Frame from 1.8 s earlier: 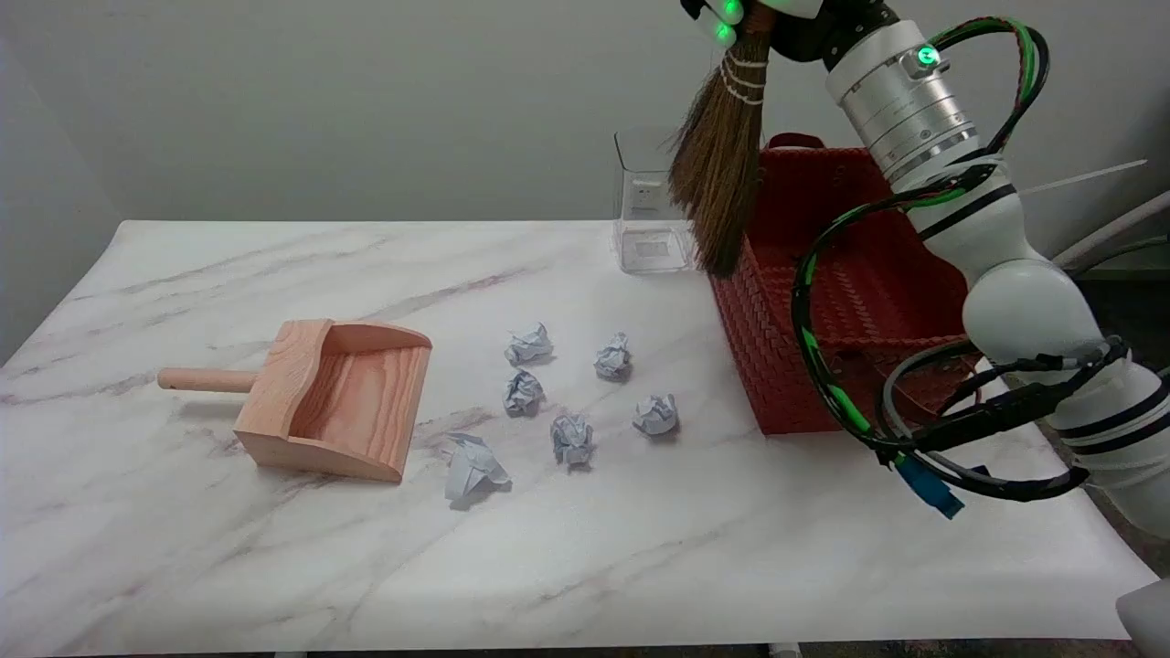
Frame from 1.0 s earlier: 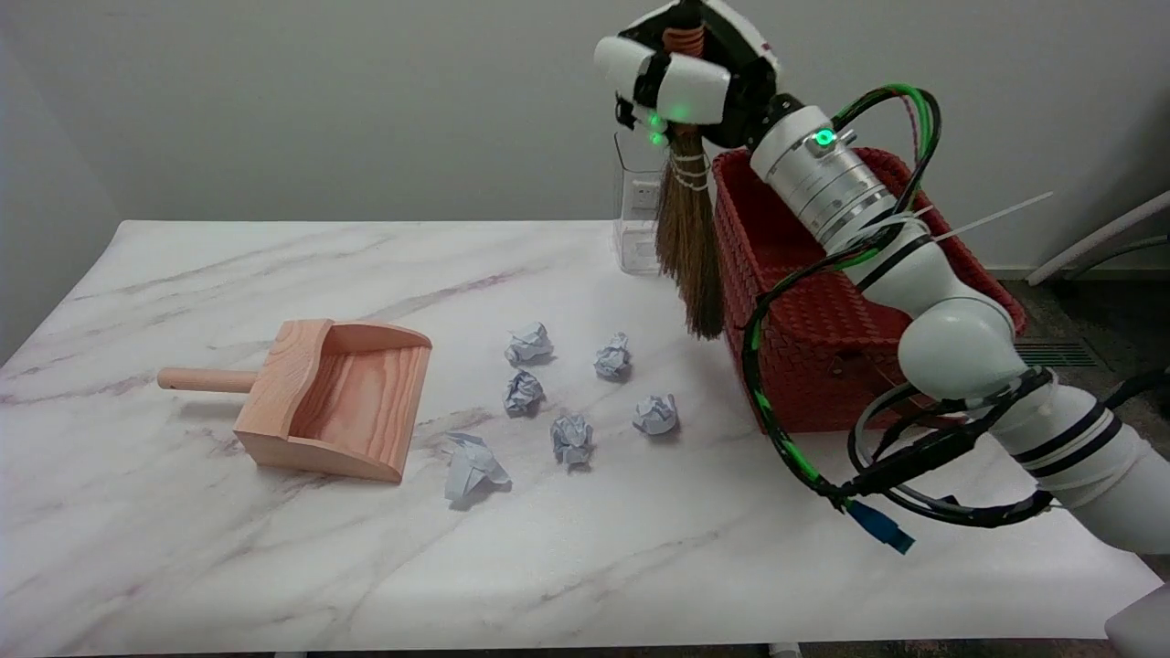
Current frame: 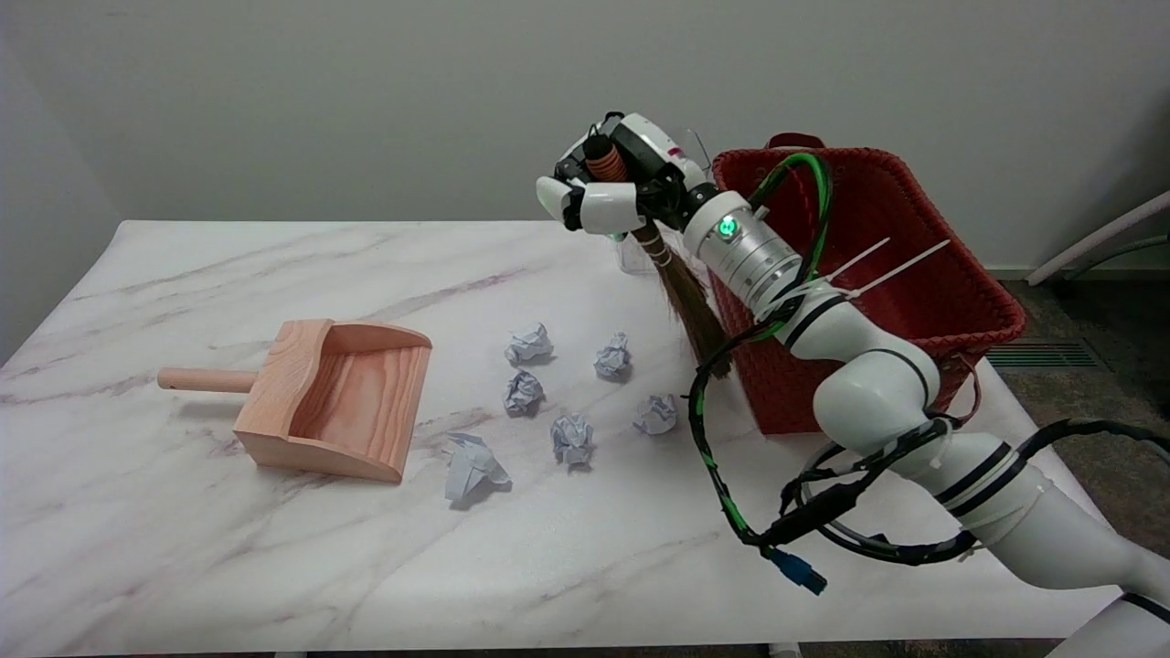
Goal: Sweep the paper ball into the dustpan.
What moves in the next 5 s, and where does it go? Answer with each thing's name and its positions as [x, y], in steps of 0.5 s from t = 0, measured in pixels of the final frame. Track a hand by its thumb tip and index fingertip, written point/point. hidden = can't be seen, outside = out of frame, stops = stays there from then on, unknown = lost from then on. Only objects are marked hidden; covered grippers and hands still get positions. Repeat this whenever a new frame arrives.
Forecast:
brown straw hand broom: [662, 258] [657, 276] [645, 292] [616, 302] [576, 308] [540, 314] [509, 322] [474, 324] [454, 310] [490, 295] [539, 309]
crumpled paper ball: [528, 344] [528, 344] [528, 344] [528, 344] [528, 344] [525, 346] [509, 354] [480, 362] [462, 358] [463, 368] [464, 374]
crumpled paper ball: [612, 358] [612, 358] [612, 358] [605, 361] [585, 368] [558, 372] [539, 373] hidden [497, 393] [513, 389] [525, 383]
crumpled paper ball: [523, 391] [523, 391] [523, 391] [523, 391] [523, 391] [523, 391] [514, 396] [491, 412] [477, 421] stops
crumpled paper ball: [570, 439] [570, 439] [570, 439] [570, 439] [570, 439] [566, 443] [557, 453] [545, 465] stops
crumpled paper ball: [654, 415] [654, 415] [654, 415] [643, 419] [618, 429] [601, 440] [592, 450] stops
white five-fingered robot hand: [541, 183]/[572, 194] [538, 204]/[569, 210] [528, 220]/[558, 224] [500, 228]/[530, 234] [456, 236]/[487, 243] [414, 242]/[446, 249] [374, 250]/[408, 254] [335, 254]/[370, 254] [310, 233]/[344, 239] [355, 214]/[390, 220] [411, 226]/[444, 233]

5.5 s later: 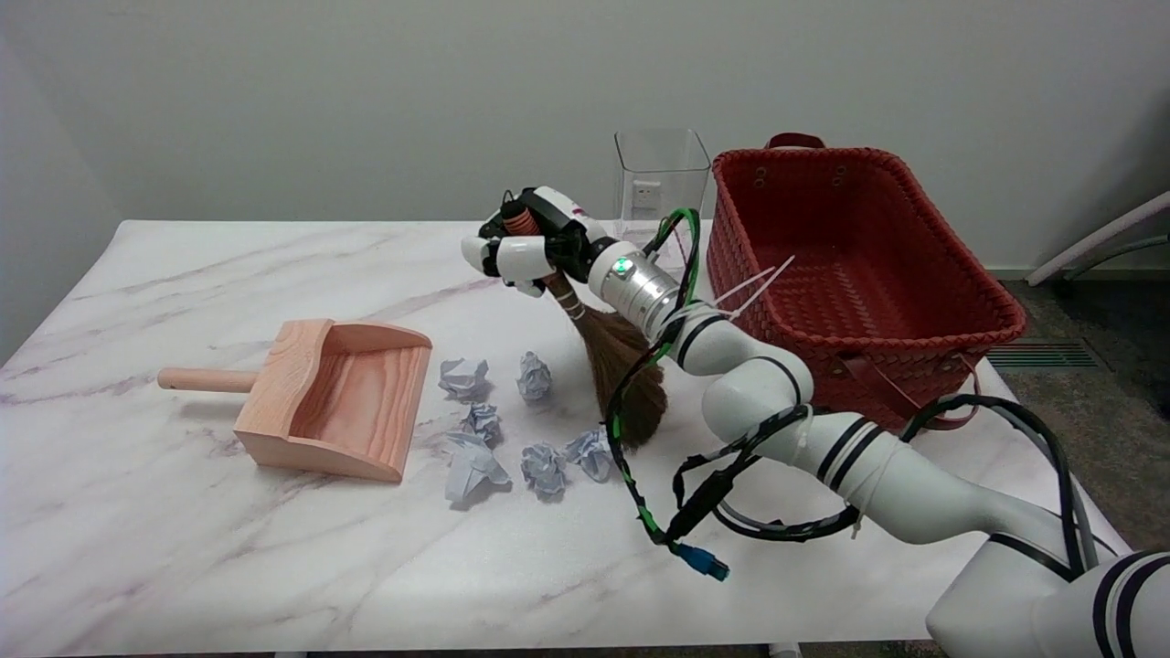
brown straw hand broom: [589, 331] [535, 344] [467, 337] [427, 310] [394, 279] [376, 256] [419, 263] [463, 270] [495, 278] [494, 288] [485, 318]
crumpled paper ball: [464, 378] [464, 378] [453, 378] [433, 378] [412, 378] [395, 378] stops
crumpled paper ball: [534, 378] [529, 378] [487, 392] [461, 398] [442, 401] [426, 404] stops
crumpled paper ball: [477, 424] [477, 424] [471, 425] [463, 429] [455, 432] stops
crumpled paper ball: [543, 468] [540, 469] [529, 470] [524, 464] [521, 457] stops
white five-fingered robot hand: [466, 245]/[497, 254] [405, 265]/[439, 270] [334, 253]/[367, 259] [287, 214]/[324, 228] [246, 170]/[287, 194] [224, 139]/[267, 168] [277, 155]/[316, 179] [329, 171]/[365, 189] [369, 188]/[402, 201] [360, 216]/[392, 228] [352, 243]/[384, 253]

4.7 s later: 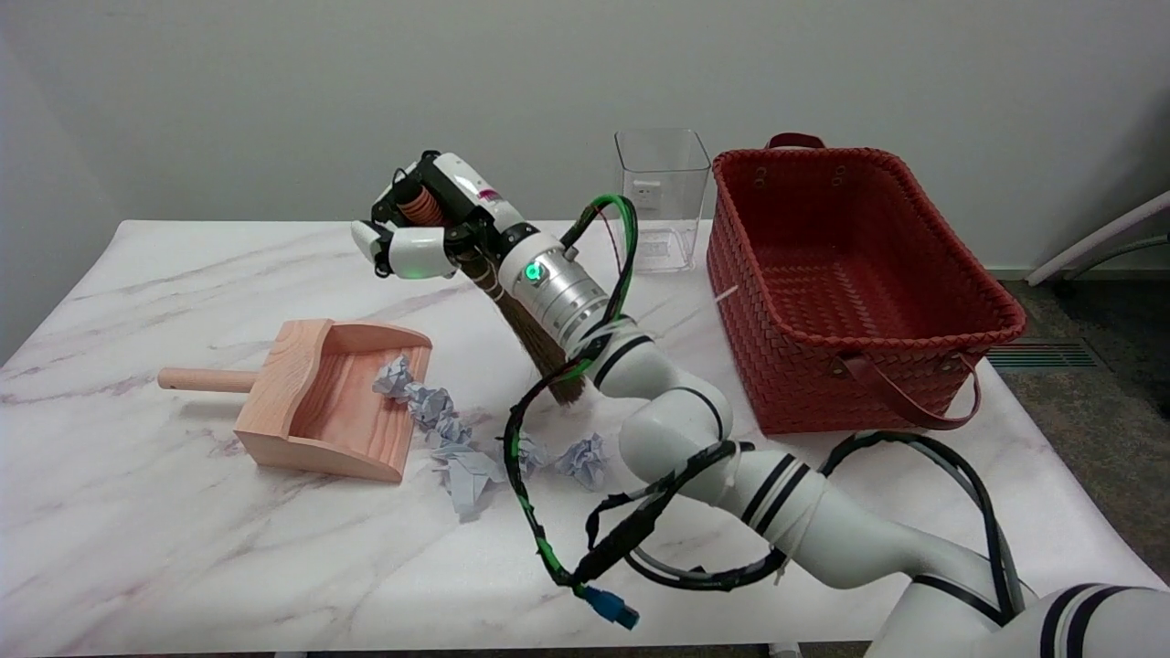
brown straw hand broom: [494, 292] [479, 334] [433, 338] [386, 316] [343, 294] [402, 267] [512, 235] [566, 245] [607, 266] [648, 286] [658, 316]
crumpled paper ball: [395, 378] [395, 378] [395, 378] [366, 377] [344, 378] [353, 380] stops
crumpled paper ball: [430, 406] [430, 406] [428, 406] [392, 411] [362, 413] [369, 407] stops
crumpled paper ball: [519, 451] [517, 457] [463, 481] [452, 485] stops
large crumpled paper ball: [470, 481] [470, 481] [417, 495] [409, 498] stops
white five-fingered robot hand: [356, 227]/[388, 239] [349, 254]/[382, 261] [305, 232]/[340, 249] [253, 196]/[294, 221] [205, 160]/[251, 194] [272, 136]/[316, 171] [400, 117]/[438, 150] [463, 129]/[500, 161] [509, 148]/[546, 180] [556, 168]/[592, 199] [559, 205]/[593, 230]

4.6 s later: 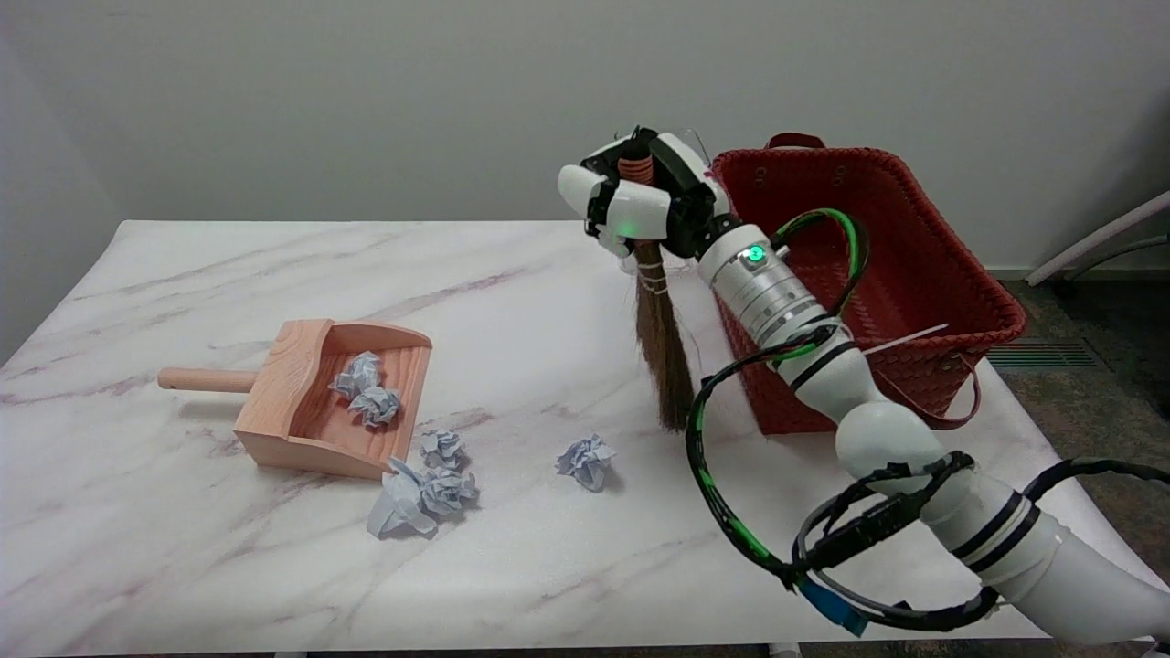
brown straw hand broom: [654, 294] [659, 324] [657, 351] [636, 366] [592, 351] [531, 302] [562, 268] [613, 262] [634, 322] [581, 358] [493, 352]
crumpled paper ball: [585, 461] [585, 461] [585, 461] [585, 461] [578, 457] [553, 443] [549, 438] [550, 435] [550, 435] [549, 434] [521, 428]
white five-fingered robot hand: [561, 175]/[598, 207] [558, 216]/[591, 238] [550, 249]/[582, 266] [526, 258]/[558, 276] [484, 235]/[515, 254] [419, 185]/[453, 204] [451, 153]/[484, 171] [504, 151]/[536, 169] [523, 216]/[553, 235] [461, 263]/[491, 277] [361, 265]/[392, 276]

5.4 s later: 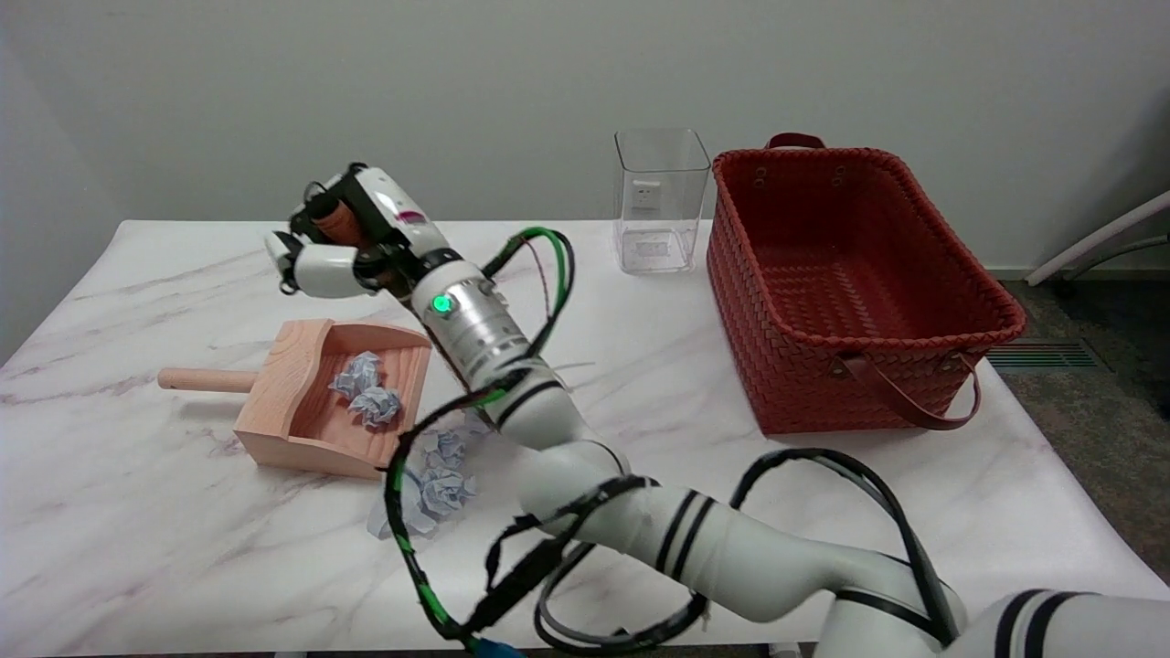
brown straw hand broom: [411, 322] [389, 231] [527, 147] [658, 186] [631, 234] [586, 297] [555, 362] [518, 363] [473, 331] [439, 312] [408, 295]
crumpled paper ball: [477, 422] [484, 417] [484, 417] [484, 417] [484, 417] [484, 417] [484, 416] [476, 409] [457, 408] hidden hidden
white five-fingered robot hand: [269, 238]/[302, 249] [240, 135]/[273, 149] [393, 35]/[424, 52] [550, 64]/[580, 89] [546, 96]/[580, 131] [517, 147]/[547, 189] [499, 212]/[526, 251] [439, 214]/[466, 254] [385, 187]/[417, 227] [355, 162]/[386, 207] [325, 139]/[358, 187]

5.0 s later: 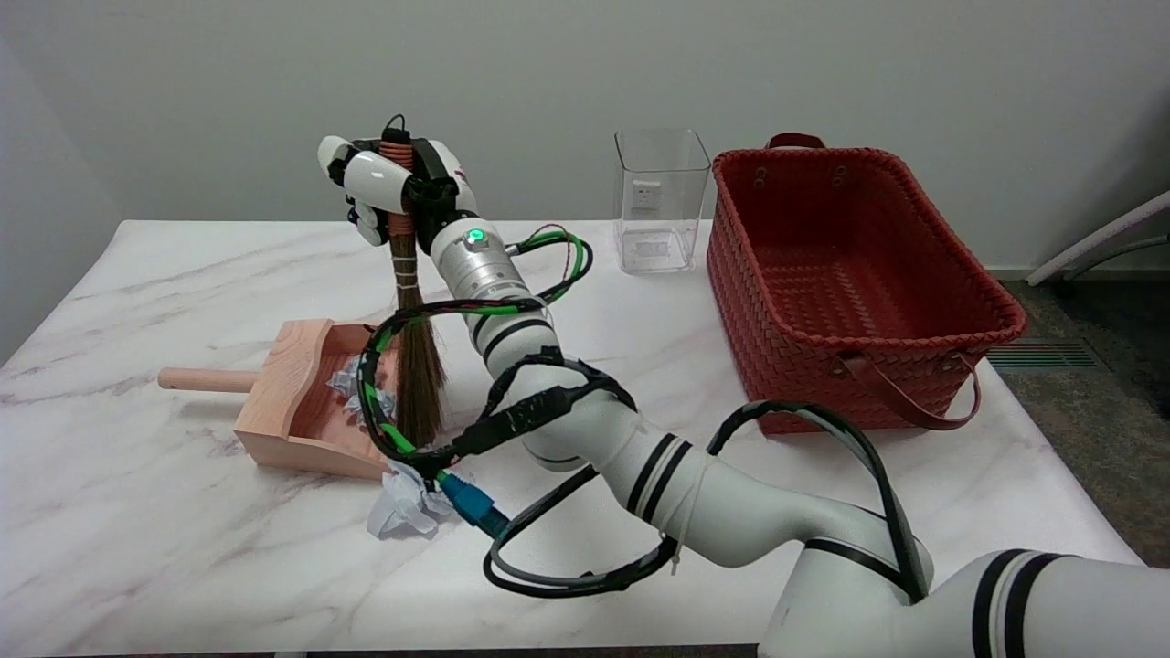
brown straw hand broom: [409, 296] [391, 274] [411, 247] [466, 243] [479, 265] [491, 286] [467, 313] [434, 325] [379, 295] [346, 254] [331, 210]
white five-fingered robot hand: [325, 141]/[358, 188] [313, 115]/[346, 166] [336, 86]/[369, 139] [386, 97]/[417, 144] [387, 125]/[419, 165] [389, 153]/[422, 186] [353, 193]/[384, 213] [314, 211]/[346, 230] [254, 168]/[287, 192] [218, 108]/[256, 142] [203, 48]/[247, 93]

